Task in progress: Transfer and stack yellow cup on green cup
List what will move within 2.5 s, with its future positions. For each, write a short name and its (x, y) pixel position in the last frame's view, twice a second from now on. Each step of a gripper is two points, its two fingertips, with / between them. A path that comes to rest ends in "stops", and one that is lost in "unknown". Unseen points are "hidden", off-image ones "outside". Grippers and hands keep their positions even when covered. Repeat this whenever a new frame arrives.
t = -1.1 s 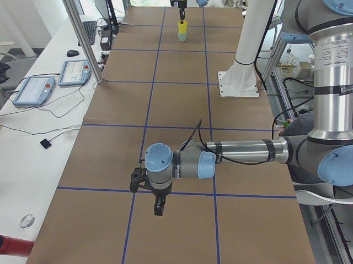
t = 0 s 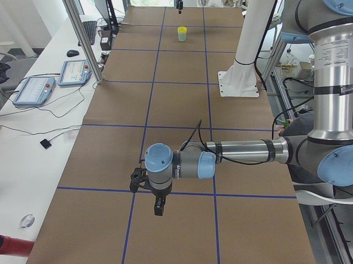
robot's left gripper: (161, 211)/(165, 190) (161, 211)/(165, 190) (160, 212)/(164, 191) (155, 208)/(161, 188) stops
robot's right gripper: (181, 16)/(178, 12) (183, 6)/(181, 1) stops

